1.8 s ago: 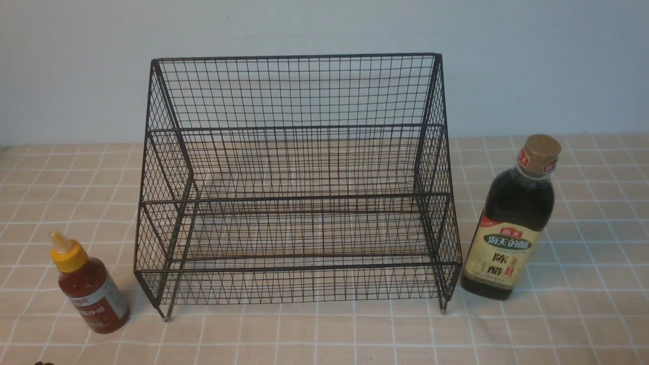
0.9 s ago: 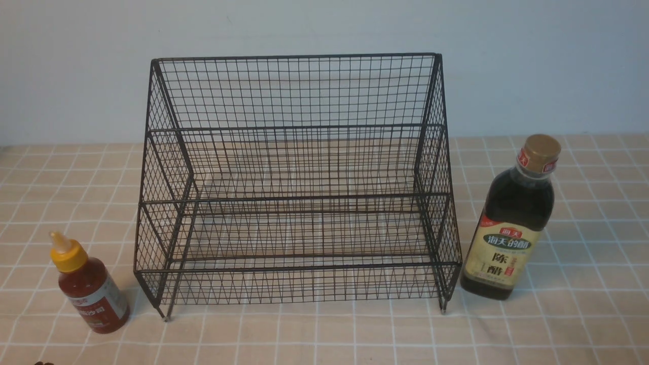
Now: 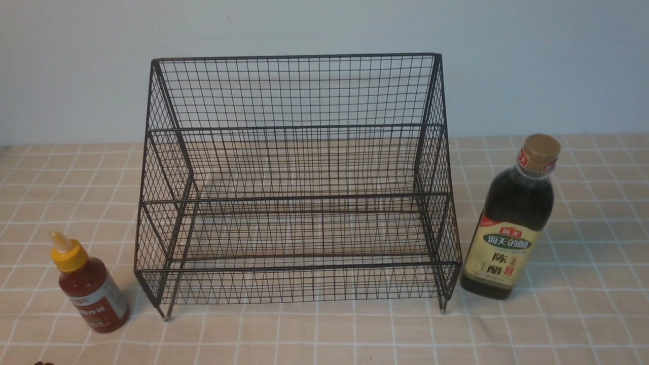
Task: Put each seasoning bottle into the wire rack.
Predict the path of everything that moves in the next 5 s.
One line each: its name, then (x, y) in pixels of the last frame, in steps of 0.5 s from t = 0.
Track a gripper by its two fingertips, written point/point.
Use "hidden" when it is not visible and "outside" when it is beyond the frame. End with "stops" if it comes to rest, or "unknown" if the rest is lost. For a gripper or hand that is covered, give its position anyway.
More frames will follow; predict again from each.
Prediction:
dark vinegar bottle: (510, 222) (510, 222) (515, 212) (538, 159) (561, 107) (526, 82) (440, 81) (399, 125) (394, 167) (391, 167) (387, 167)
robot's right gripper: outside outside (523, 156)/(572, 151) (516, 172)/(547, 168) (554, 103)/(590, 96) outside outside (383, 68)/(410, 61) (377, 103)/(403, 95) outside outside

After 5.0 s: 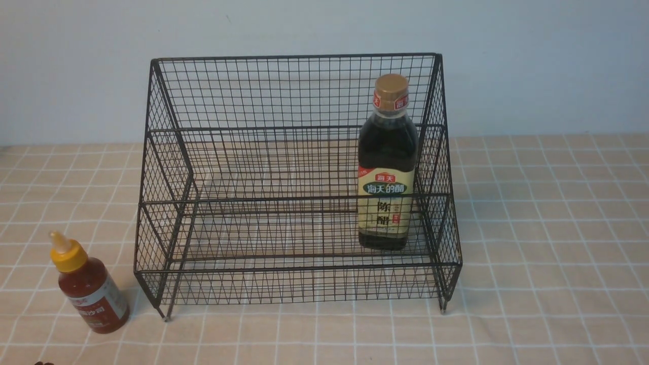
robot's left gripper: outside outside outside outside outside outside (4, 320)/(4, 320) outside (64, 290)/(64, 290) (37, 229)/(45, 230) (32, 242)/(94, 245)

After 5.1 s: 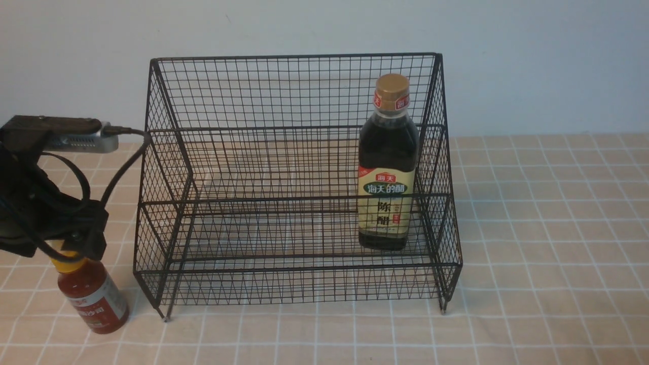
red sauce bottle with yellow cap: (90, 288) (87, 258) (84, 228) (127, 217) (155, 220) (172, 210) (182, 234) (188, 247) stops
robot's left gripper: (37, 246)/(97, 249) (58, 264)/(85, 265) (24, 156)/(58, 159) (98, 177)/(129, 181) (137, 171)/(165, 174) (153, 168)/(180, 171) (170, 204)/(196, 207) (168, 213)/(203, 217) (162, 144)/(192, 146) outside outside

